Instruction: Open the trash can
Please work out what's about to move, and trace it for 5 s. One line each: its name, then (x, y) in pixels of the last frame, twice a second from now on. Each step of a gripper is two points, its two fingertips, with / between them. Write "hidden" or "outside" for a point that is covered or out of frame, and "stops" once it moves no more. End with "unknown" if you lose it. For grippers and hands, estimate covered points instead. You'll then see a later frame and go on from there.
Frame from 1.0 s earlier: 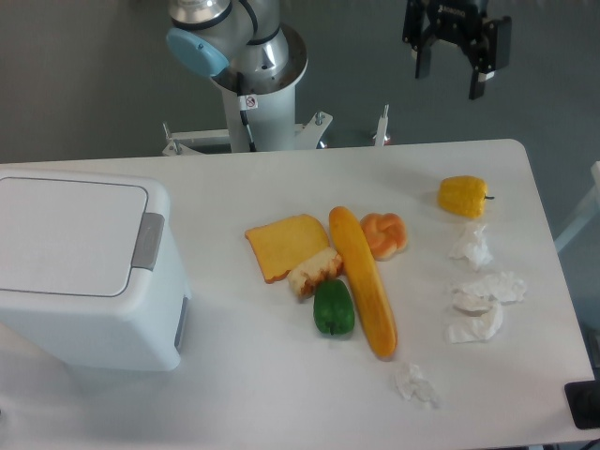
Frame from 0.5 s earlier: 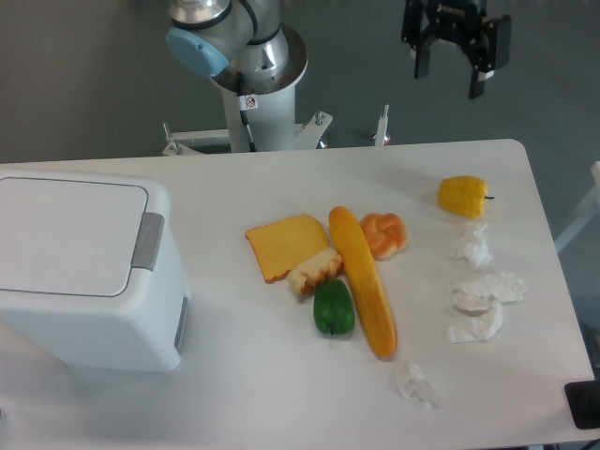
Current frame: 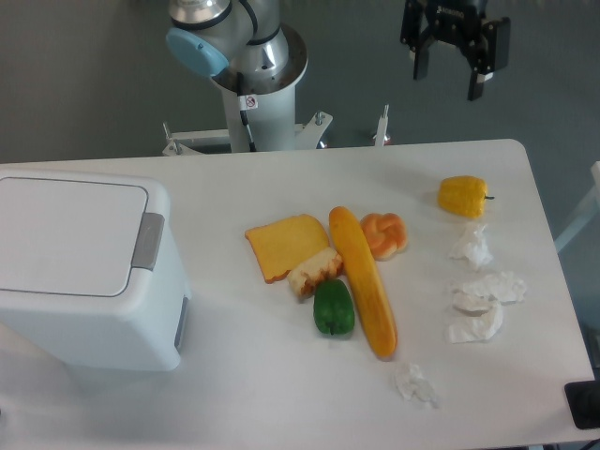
gripper: (471, 98)/(420, 79) (466, 102)/(414, 84) (459, 106)/(402, 89) (447, 110)/(382, 96) (421, 115)/(352, 100) (387, 139)/(315, 124) (341, 179)/(267, 163) (301, 230)/(227, 210) (279, 245)/(206, 227) (251, 256)/(180, 237) (244, 258)/(174, 238)

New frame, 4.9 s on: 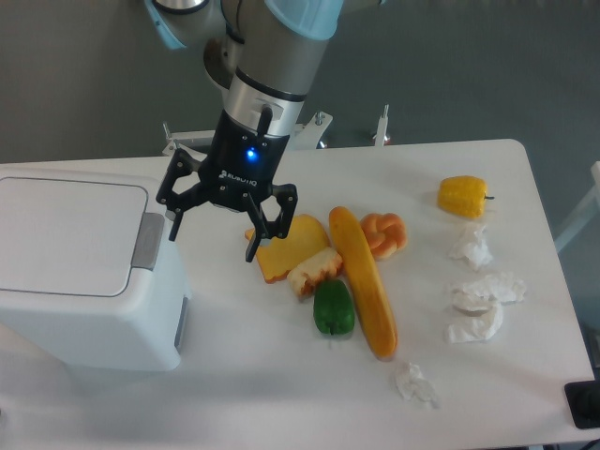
gripper: (245, 258)/(175, 238) (236, 260)/(167, 240) (232, 263)/(165, 243) (225, 263)/(158, 243) (223, 264)/(156, 244) (222, 264)/(156, 244) (222, 264)/(156, 244) (223, 265)/(157, 245) (223, 265)/(157, 245) (223, 265)/(156, 244) (247, 262)/(178, 244)

